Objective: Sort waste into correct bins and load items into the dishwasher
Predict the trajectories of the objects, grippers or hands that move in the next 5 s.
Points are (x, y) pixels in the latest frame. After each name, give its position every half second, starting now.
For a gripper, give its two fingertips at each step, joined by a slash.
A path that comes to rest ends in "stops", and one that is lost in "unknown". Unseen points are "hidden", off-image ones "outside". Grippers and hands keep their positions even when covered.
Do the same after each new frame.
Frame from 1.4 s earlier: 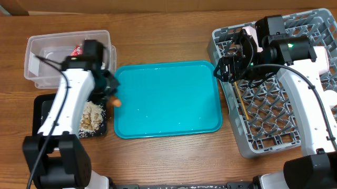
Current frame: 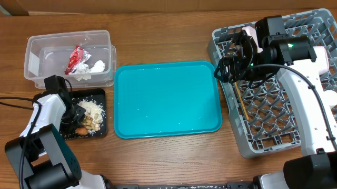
robot's left gripper: (72, 131)/(78, 123) (59, 109)/(72, 95) (89, 104)/(117, 97) (85, 111)/(115, 106) (80, 122)/(112, 119) (83, 130)/(114, 127) stops
robot's right gripper: (215, 76)/(239, 74) (212, 64)/(235, 61) (219, 76)/(244, 75) (233, 77)/(263, 75) (241, 101)/(272, 99) (239, 98)/(269, 96) (249, 95)/(281, 90) (246, 103)/(277, 99) (243, 107)/(271, 105) stops

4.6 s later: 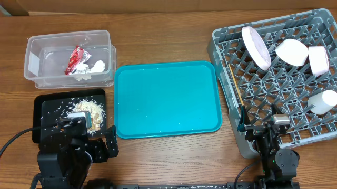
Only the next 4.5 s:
robot's left gripper: (83, 130)/(114, 127) (83, 130)/(114, 127) (91, 118)/(120, 117) (95, 110)/(123, 112) stops

